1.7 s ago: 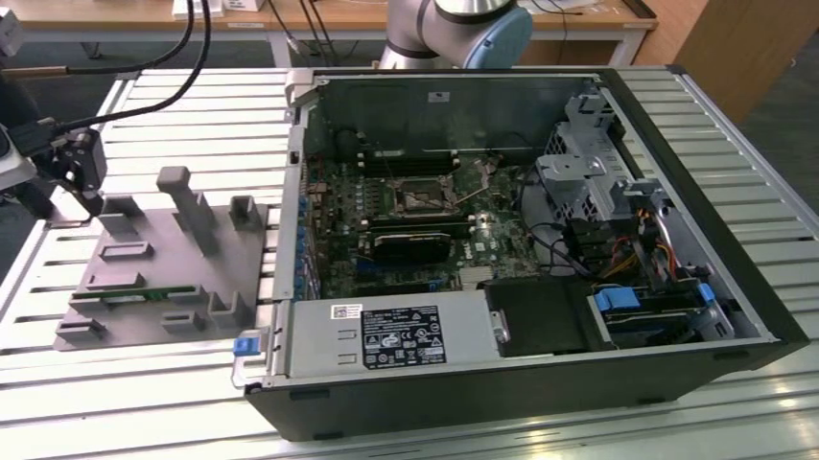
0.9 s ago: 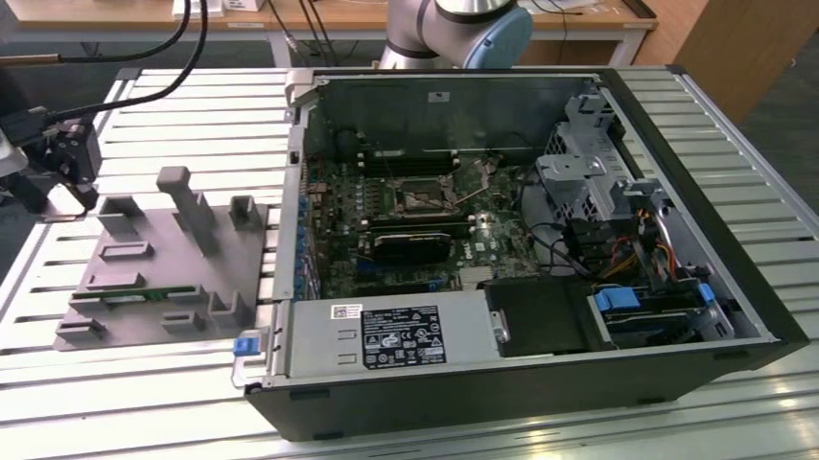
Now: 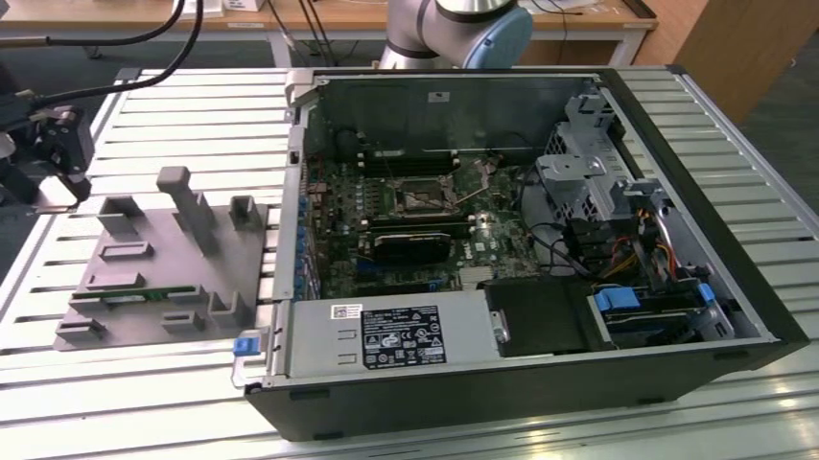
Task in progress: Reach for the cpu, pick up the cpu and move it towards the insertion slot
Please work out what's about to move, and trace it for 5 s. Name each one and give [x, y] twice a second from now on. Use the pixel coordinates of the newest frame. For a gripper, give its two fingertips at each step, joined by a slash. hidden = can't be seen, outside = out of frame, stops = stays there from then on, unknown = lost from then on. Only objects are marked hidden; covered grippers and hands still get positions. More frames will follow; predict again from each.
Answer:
silver square CPU chip: [56, 194] [51, 189] [47, 184] [42, 178] [34, 170] [25, 160] [17, 150] [8, 139] [8, 134] [9, 129] [20, 128]
black two-finger gripper: [31, 201]/[83, 197] [25, 195]/[79, 192] [19, 190]/[75, 186] [14, 185]/[71, 181] [10, 177]/[64, 173] [6, 166]/[55, 162] [3, 156]/[46, 152] [0, 146]/[37, 142] [0, 140]/[38, 137] [0, 135]/[39, 131] [1, 134]/[51, 130]

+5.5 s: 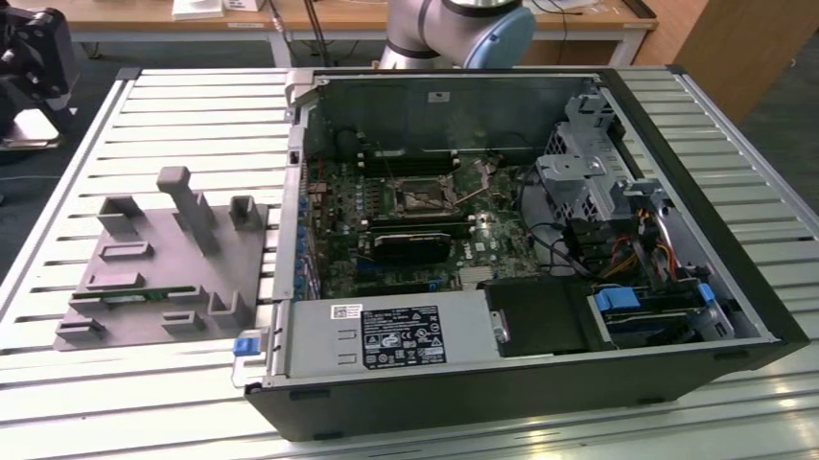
silver square CPU chip: [32, 128] [44, 128] [55, 128] [70, 127] [83, 126] [95, 125] [108, 124] [120, 124] [131, 123] [140, 123] [149, 123]
black two-finger gripper: [3, 134]/[63, 130] [14, 134]/[75, 130] [26, 134]/[87, 130] [41, 133]/[102, 129] [55, 133]/[115, 129] [68, 132]/[127, 128] [82, 132]/[139, 128] [94, 131]/[151, 128] [104, 131]/[162, 128] [113, 130]/[171, 127] [122, 130]/[180, 126]

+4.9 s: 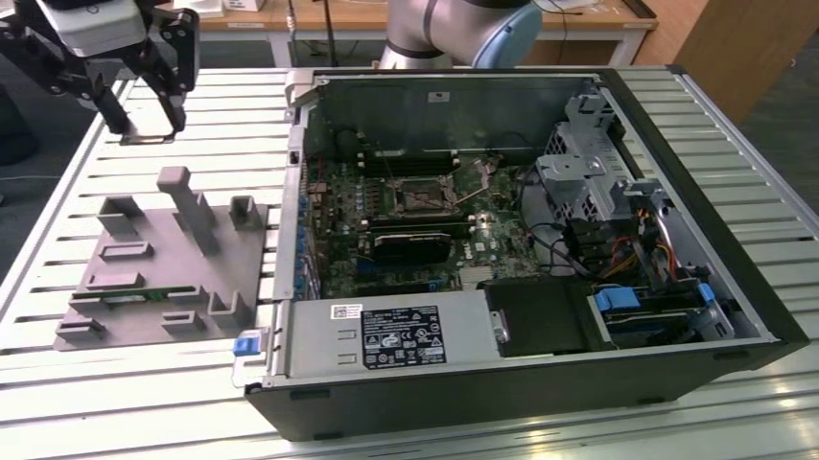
silver square CPU chip: [147, 123] [155, 122] [164, 122] [172, 122] [181, 121] [189, 121] [197, 121] [205, 120] [213, 120] [220, 120] [231, 120]
black two-finger gripper: [120, 130]/[178, 126] [129, 130]/[186, 126] [137, 130]/[194, 126] [145, 129]/[203, 126] [154, 129]/[210, 126] [162, 129]/[218, 126] [169, 129]/[227, 126] [177, 128]/[233, 126] [185, 128]/[241, 126] [193, 128]/[248, 126] [204, 127]/[259, 126]

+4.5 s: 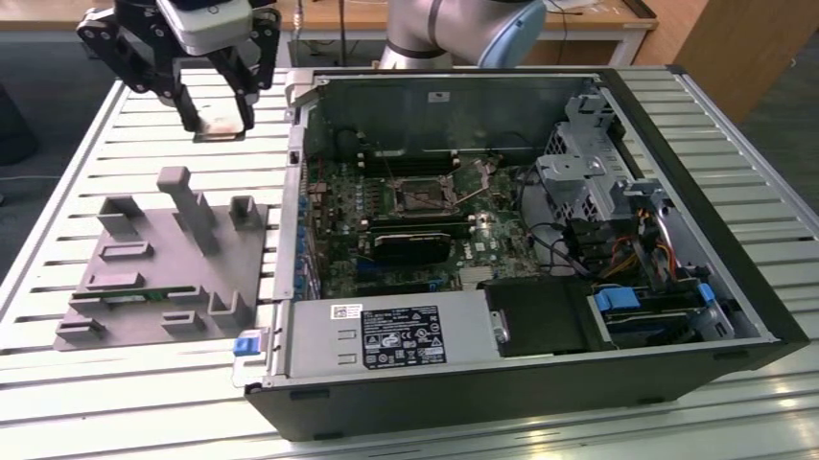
silver square CPU chip: [220, 120] [231, 120] [241, 119] [253, 117] [265, 115] [276, 112] [288, 110] [299, 108] [311, 106] [322, 104] [336, 103]
black two-finger gripper: [193, 128]/[248, 126] [204, 127]/[259, 126] [215, 126]/[270, 124] [227, 124]/[281, 122] [238, 122]/[293, 120] [250, 120]/[304, 118] [262, 118]/[316, 116] [274, 116]/[327, 114] [285, 114]/[338, 113] [297, 112]/[349, 111] [311, 110]/[363, 110]

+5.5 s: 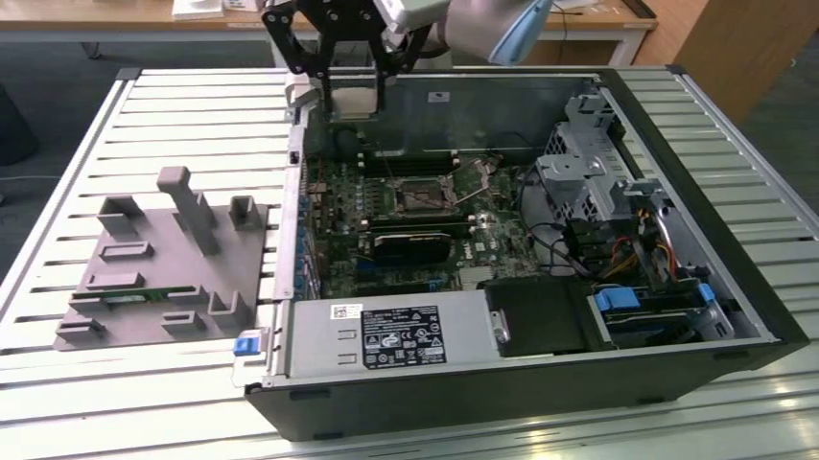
silver square CPU chip: [353, 102] [374, 101] [391, 100] [403, 97] [413, 93] [417, 89] [420, 85] [424, 80] [428, 76] stops
black two-finger gripper: [329, 109]/[380, 109] [350, 108]/[401, 107] [367, 106]/[418, 105] [378, 104]/[428, 103] [388, 99]/[437, 98] [394, 95]/[441, 94] [398, 91]/[445, 90] [402, 88]/[448, 86] [406, 84]/[451, 81] stops

